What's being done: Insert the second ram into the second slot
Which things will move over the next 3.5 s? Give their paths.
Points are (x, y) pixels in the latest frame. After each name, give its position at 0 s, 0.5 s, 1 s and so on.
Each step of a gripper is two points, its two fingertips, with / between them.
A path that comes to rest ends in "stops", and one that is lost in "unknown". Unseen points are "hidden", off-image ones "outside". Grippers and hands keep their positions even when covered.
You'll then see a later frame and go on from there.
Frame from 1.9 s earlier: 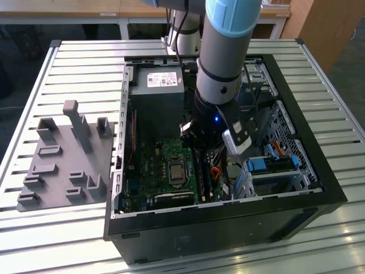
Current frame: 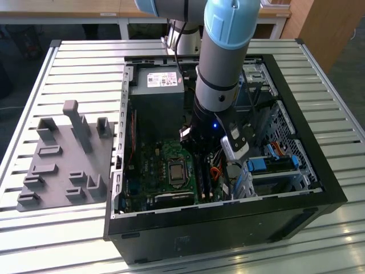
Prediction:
gripper: (200, 176)/(200, 176) (200, 177)/(200, 177) (200, 174)/(200, 174) (201, 171)/(200, 171) (201, 169)/(201, 169) (200, 167)/(200, 167) (200, 164)/(200, 164) (200, 163)/(200, 163)

